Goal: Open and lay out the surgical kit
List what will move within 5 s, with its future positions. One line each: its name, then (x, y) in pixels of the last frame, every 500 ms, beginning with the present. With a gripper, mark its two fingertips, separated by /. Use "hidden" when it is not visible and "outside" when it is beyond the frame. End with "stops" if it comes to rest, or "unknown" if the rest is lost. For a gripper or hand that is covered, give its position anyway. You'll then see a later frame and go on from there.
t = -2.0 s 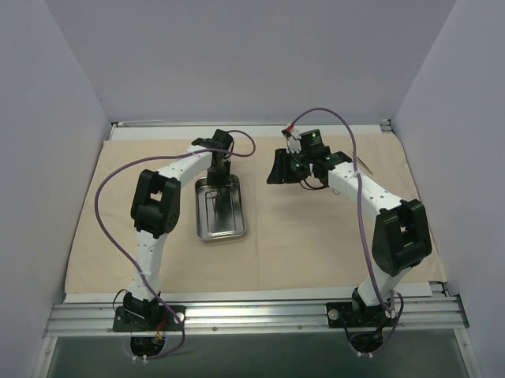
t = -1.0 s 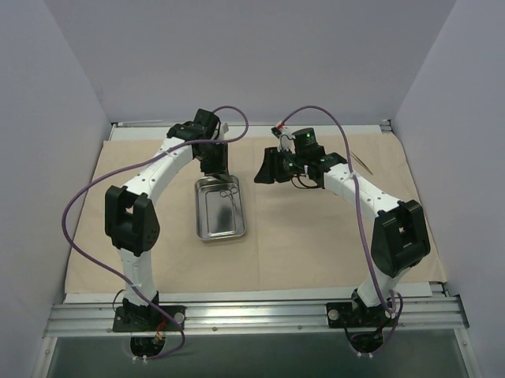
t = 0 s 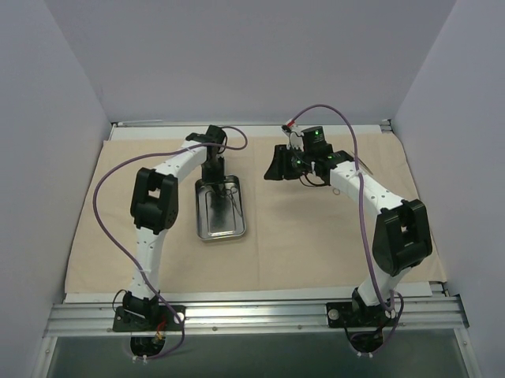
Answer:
ring-handled steel forceps: (233, 199) (229, 200) (225, 200) (221, 201) (219, 202) (219, 202) (219, 202) (218, 203) stops
robot's left gripper: (216, 192)/(222, 191) (219, 192)/(219, 192) (214, 194)/(214, 194) (210, 191)/(210, 191) (211, 194)/(211, 194) (209, 194)/(209, 194) (208, 194)/(208, 194) (208, 195)/(208, 195) (206, 194)/(206, 194) (206, 192)/(206, 192) (208, 194)/(211, 193)
robot's right gripper: (265, 177)/(270, 176) (265, 181)/(270, 180) (243, 180)/(247, 178) (223, 193)/(230, 188) (220, 201)/(228, 197) (217, 202)/(225, 197) (215, 206)/(222, 202) (214, 206)/(221, 202) (213, 204)/(218, 201) (213, 204)/(215, 203) (220, 200)/(224, 198)

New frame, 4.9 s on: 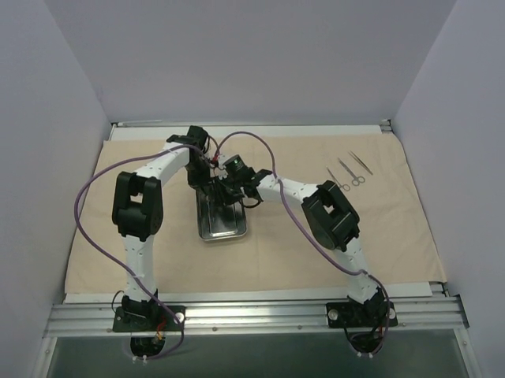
robot's left gripper: (208, 193)/(209, 193) (208, 193)/(219, 192) (210, 203)/(222, 202) (207, 209)/(219, 208) (210, 204)/(211, 204) (214, 195)/(214, 195) (215, 181)/(218, 181) (210, 185)/(214, 185) (209, 187)/(213, 187) (208, 183)/(212, 183) (207, 182)/(211, 182)
robot's right gripper: (217, 202)/(220, 201) (265, 158)/(273, 157) (293, 173)/(300, 173) (293, 171)/(300, 172) (292, 171)/(299, 171) (276, 173)/(282, 173) (270, 174)/(275, 174) stops

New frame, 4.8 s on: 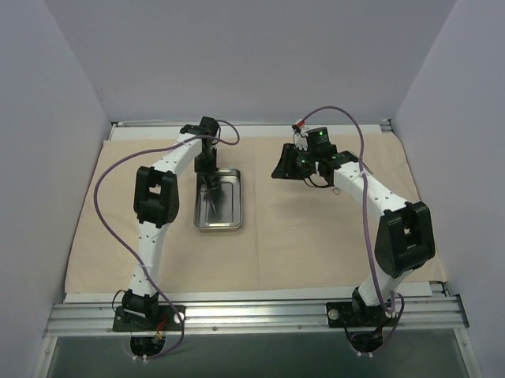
robot's left gripper: (207, 182)/(211, 181) (205, 184)/(209, 183) (209, 194)/(211, 194) (213, 191)/(215, 191) (216, 184)/(218, 184) (213, 180)/(217, 180) (210, 171)/(215, 171) (210, 175)/(215, 174) (210, 180)/(215, 179) stops

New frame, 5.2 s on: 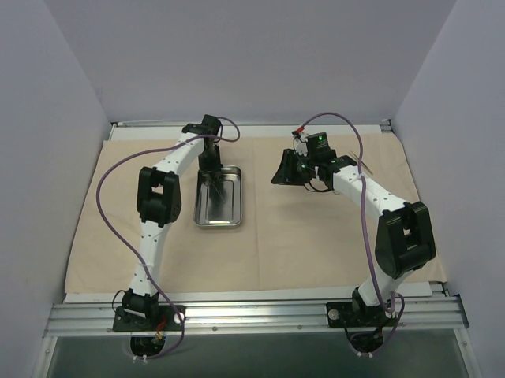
robot's left gripper: (213, 179)/(218, 179) (216, 177)/(216, 177) (214, 175)/(214, 175) (213, 167)/(216, 167) (210, 181)/(214, 180) (210, 179)/(214, 178) (211, 173)/(215, 172) (213, 174)/(217, 173) (212, 179)/(216, 178) (213, 179)/(218, 179) (216, 175)/(216, 175)

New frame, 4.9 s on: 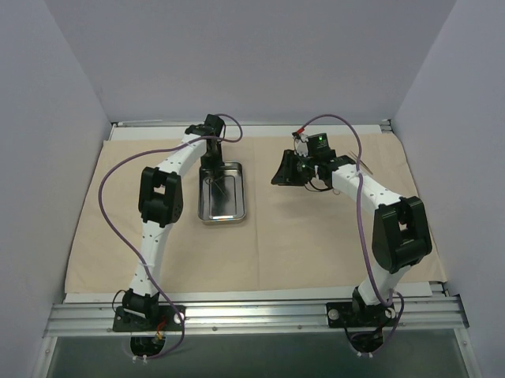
ring-handled steel forceps: (216, 183) (216, 177) (222, 174) (234, 177) (241, 180) (242, 168) (246, 151) (250, 151) (254, 167) (253, 183) hidden
robot's left gripper: (216, 175)/(216, 175) (213, 175)/(213, 175) (218, 162)/(218, 162) (235, 163)/(235, 163) (240, 165)/(241, 165) (214, 162)/(229, 161) (239, 172)/(250, 171) (252, 168)/(252, 168) (250, 185)/(250, 185) (253, 207)/(253, 207) (254, 221)/(255, 221)
robot's right gripper: (273, 181)/(278, 182) (273, 182)/(278, 182) (250, 177)/(258, 175) (236, 182)/(244, 179) (240, 182)/(240, 182) (242, 181)/(242, 181) (247, 151)/(247, 151) (250, 149)/(250, 150) (262, 148)/(269, 143) (257, 208)/(258, 192) (262, 214)/(260, 199)

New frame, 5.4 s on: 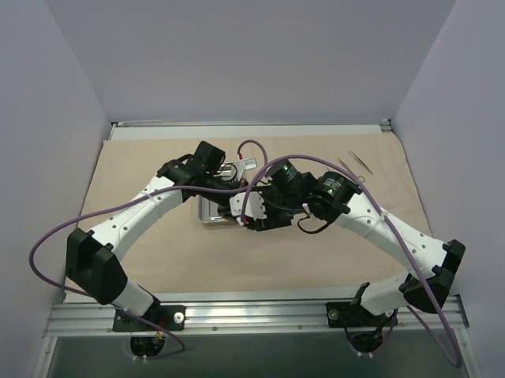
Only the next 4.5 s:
ring-handled steel forceps: hidden hidden hidden (310, 198) (321, 192) stops
robot's left gripper: (256, 227)/(256, 227) (256, 229)/(256, 229) (243, 218)/(250, 216) (202, 186)/(209, 180) (204, 186)/(211, 179) (204, 184)/(211, 177) (205, 183)/(211, 176) (205, 183)/(211, 175) (204, 184)/(211, 177) (198, 192)/(212, 179)
robot's right gripper: (261, 214)/(259, 200) (261, 214)/(260, 208) (265, 212)/(265, 210) (299, 197)/(300, 196) (319, 188)/(320, 188) (318, 191)/(319, 191) (317, 191)/(318, 191) (315, 191)/(319, 189) (312, 190)/(327, 185) (298, 173)/(324, 170)

